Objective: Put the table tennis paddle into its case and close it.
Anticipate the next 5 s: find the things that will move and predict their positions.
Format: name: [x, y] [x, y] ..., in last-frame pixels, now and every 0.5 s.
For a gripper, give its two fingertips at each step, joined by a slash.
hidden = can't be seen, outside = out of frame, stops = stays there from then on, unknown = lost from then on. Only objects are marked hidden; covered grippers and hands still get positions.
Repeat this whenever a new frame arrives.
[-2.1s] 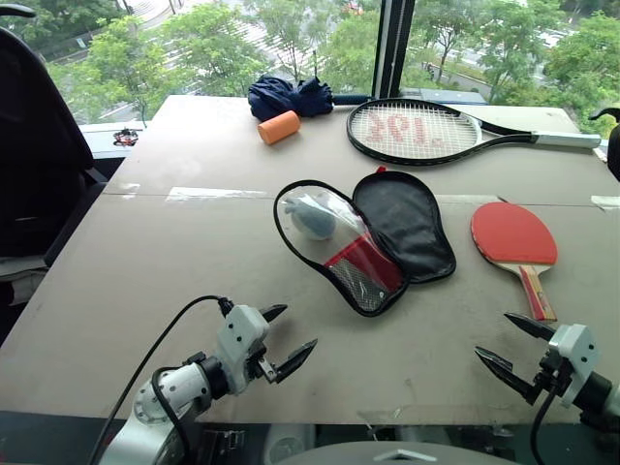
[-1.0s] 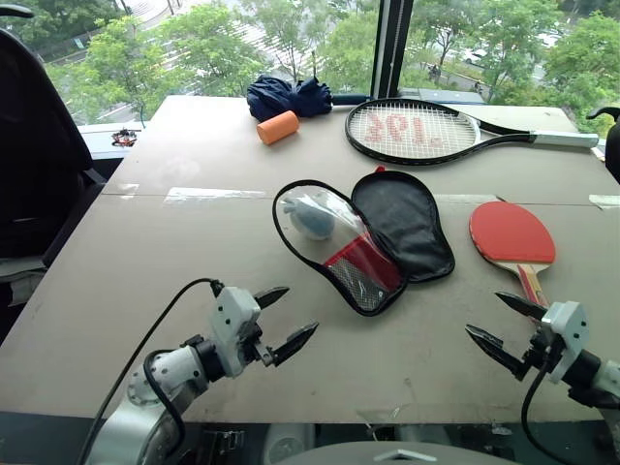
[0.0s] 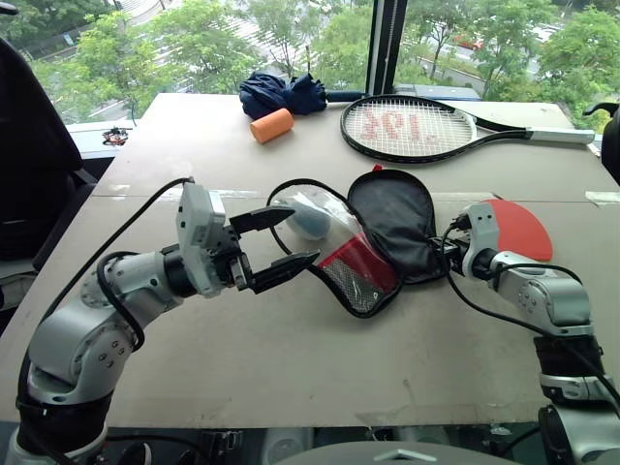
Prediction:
red table tennis paddle: [514, 245] [514, 245] [514, 245] [514, 245] [514, 245] [488, 231] [444, 208] [428, 213] [421, 219] stops
red and black paddle case: [363, 238] [352, 247] [386, 245] stops
blue-grey plush keychain: [307, 218] [305, 221] [322, 211] stops
left gripper: [295, 210]/[321, 252] [297, 211]/[323, 254] [305, 219]/[327, 263] [314, 222]/[331, 273] [325, 227]/[334, 285] [319, 215]/[327, 271] [307, 201]/[318, 255] [300, 196]/[312, 247] [300, 196]/[311, 248] [298, 197]/[309, 249] [289, 219]/[303, 263]
right gripper: [427, 239]/[438, 238] [424, 260]/[433, 260] [450, 256]/[458, 257] [466, 270]/[494, 268] [494, 285]/[534, 288] [482, 278]/[516, 278] [450, 259]/[472, 253] [433, 260]/[451, 247] [426, 265]/[445, 245] [422, 264]/[440, 242] [438, 250]/[451, 242]

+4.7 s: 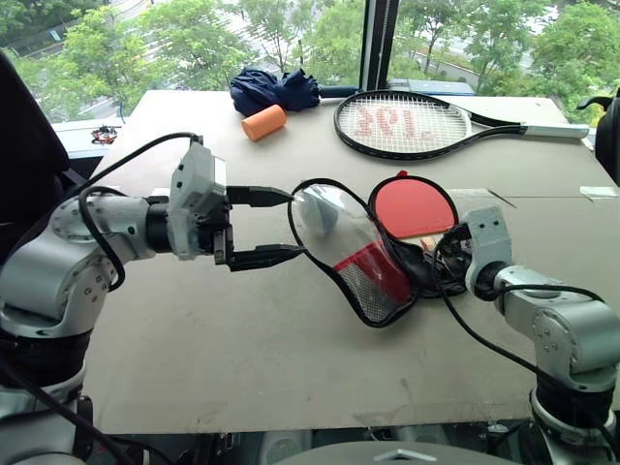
red and black paddle case: [382, 245] [382, 245] [382, 245] [382, 245] [382, 245] [385, 244] [403, 239] [420, 234] [430, 230] stops
left gripper: [294, 198]/[306, 250] [286, 232]/[300, 272] [277, 236]/[293, 275] [280, 239]/[299, 267] [283, 242]/[306, 258] [284, 239]/[309, 252] [331, 219]/[349, 243] [378, 199]/[388, 233] [427, 152]/[449, 188] [359, 166]/[372, 211] [315, 178]/[322, 231]
right gripper: [424, 255]/[443, 241] [447, 246]/[457, 243] [374, 275]/[398, 241] [402, 277]/[431, 241] [430, 278]/[464, 240] [454, 284]/[492, 244] [483, 297]/[518, 255] [511, 311]/[544, 266] [489, 280]/[528, 240] [472, 250]/[509, 231] [454, 239]/[473, 233]

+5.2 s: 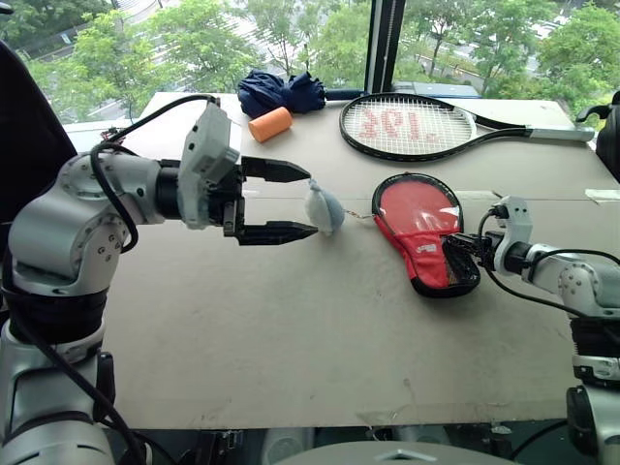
red table tennis paddle: [422, 223] [415, 230] [393, 245] [399, 260] [387, 259] [376, 262] stops
red and black paddle case: [426, 232] [417, 238] [396, 255] [400, 272] [388, 271] [377, 275] stops
blue-grey plush keychain: [325, 210] [322, 210] [309, 214] [309, 214] [297, 218] [297, 219] stops
left gripper: [311, 175]/[319, 230] [310, 171]/[320, 224] [302, 181]/[312, 232] [298, 179]/[307, 230] [298, 182]/[308, 232] [298, 183]/[308, 232] [298, 182]/[306, 232] [290, 184]/[300, 229] [260, 201]/[275, 237] [260, 208]/[281, 233] [265, 204]/[288, 218]
right gripper: [447, 239]/[454, 234] [438, 249]/[445, 243] [417, 264]/[424, 259] [421, 285]/[429, 280] [408, 285]/[416, 280] [396, 288]/[404, 283] [399, 285]/[407, 280] [392, 263]/[399, 257] [373, 262]/[378, 256] [369, 263]/[374, 257] [365, 262]/[370, 257]

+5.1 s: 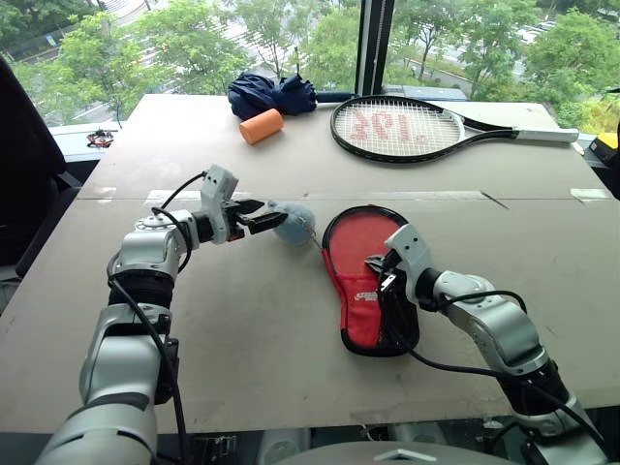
blue-grey plush keychain: [293, 222] [296, 222] [305, 213] [325, 192] [359, 178] [413, 173] [420, 176] [401, 180] stops
left gripper: [265, 203]/[289, 214] [277, 208]/[291, 213] [298, 204]/[305, 207] [323, 182]/[327, 186] [359, 168]/[363, 172] [413, 164]/[418, 169] [418, 160]/[428, 170] [379, 152]/[395, 168] [369, 203]/[375, 208] [361, 240]/[366, 244] [362, 242]/[367, 246]
right gripper: [364, 262]/[369, 257] [364, 262]/[369, 256] [364, 262]/[369, 256] [365, 262]/[370, 257] [364, 263]/[369, 258] [360, 265]/[366, 260] [358, 266]/[363, 261] [356, 267]/[361, 263] [361, 271]/[367, 265] [381, 257]/[387, 251] [390, 169]/[400, 164]

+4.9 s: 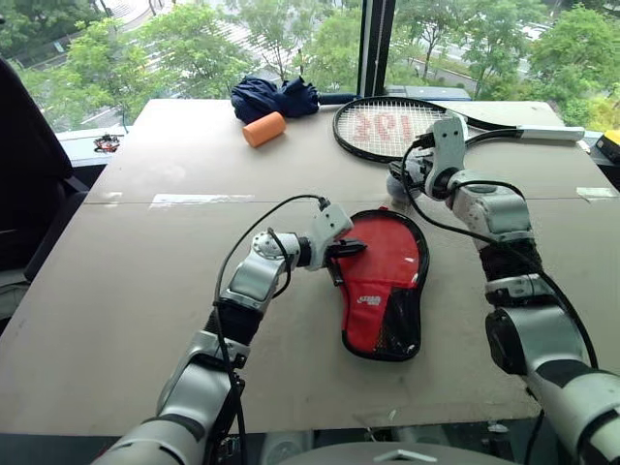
red table tennis paddle: [381, 267] [381, 267] [387, 269] [397, 271] [400, 272] [400, 274] [401, 274] [401, 274] [401, 274] [396, 269] [383, 256]
red and black paddle case: [381, 281] [381, 281] [387, 282] [396, 284] [398, 286] [398, 288] [399, 288] [399, 288] [399, 288] [396, 281] [383, 267]
blue-grey plush keychain: [405, 180] [409, 179] [429, 186] [453, 201] [459, 209] [454, 206] [461, 213] [461, 213] [461, 213] [462, 214] [458, 211]
left gripper: [362, 242]/[367, 246] [362, 241]/[368, 244] [365, 241]/[371, 245] [369, 242]/[375, 246] [379, 238]/[385, 242] [385, 225]/[393, 230] [372, 204]/[379, 208] [384, 216]/[389, 221] [380, 207]/[393, 219] [381, 214]/[387, 219] [359, 201]/[364, 206]
right gripper: [388, 168]/[397, 162] [398, 175]/[409, 171] [419, 186]/[430, 182] [444, 202]/[456, 197] [450, 211]/[462, 205] [442, 210]/[461, 203] [441, 223]/[477, 210] [433, 253]/[475, 239] [430, 257]/[472, 242] [428, 265]/[469, 249] [428, 268]/[469, 250]

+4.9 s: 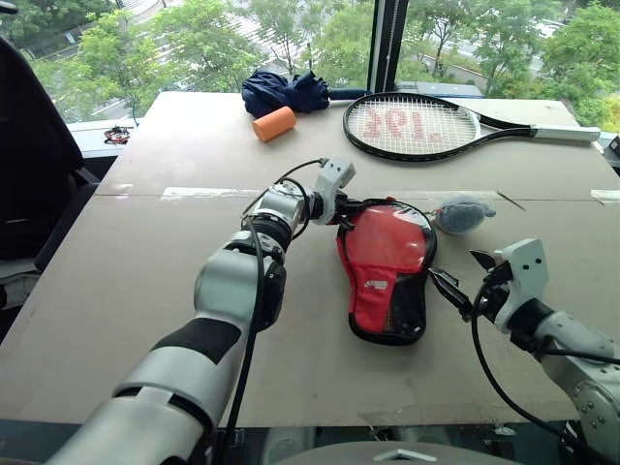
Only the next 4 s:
red table tennis paddle: [387, 258] [367, 249] [367, 249] [367, 249] [367, 249] [370, 251] stops
red and black paddle case: [387, 268] [367, 262] [367, 262] [367, 262] [367, 262] [370, 265] stops
blue-grey plush keychain: [461, 215] [445, 196] [447, 196] [446, 198] [446, 199] [457, 225] [460, 257] [457, 290] [455, 323]
left gripper: [363, 201]/[368, 206] [340, 199]/[346, 202] [369, 165]/[383, 179] [372, 195]/[384, 213] [375, 220]/[387, 239] [375, 222]/[383, 232] [375, 224]/[381, 228] stops
right gripper: [428, 269]/[470, 251] [425, 264]/[466, 245] [430, 229]/[472, 214] [434, 214]/[463, 204] [438, 201]/[453, 195] [451, 230]/[463, 221] [455, 259]/[465, 251] [451, 288]/[465, 274] [447, 316]/[465, 297]

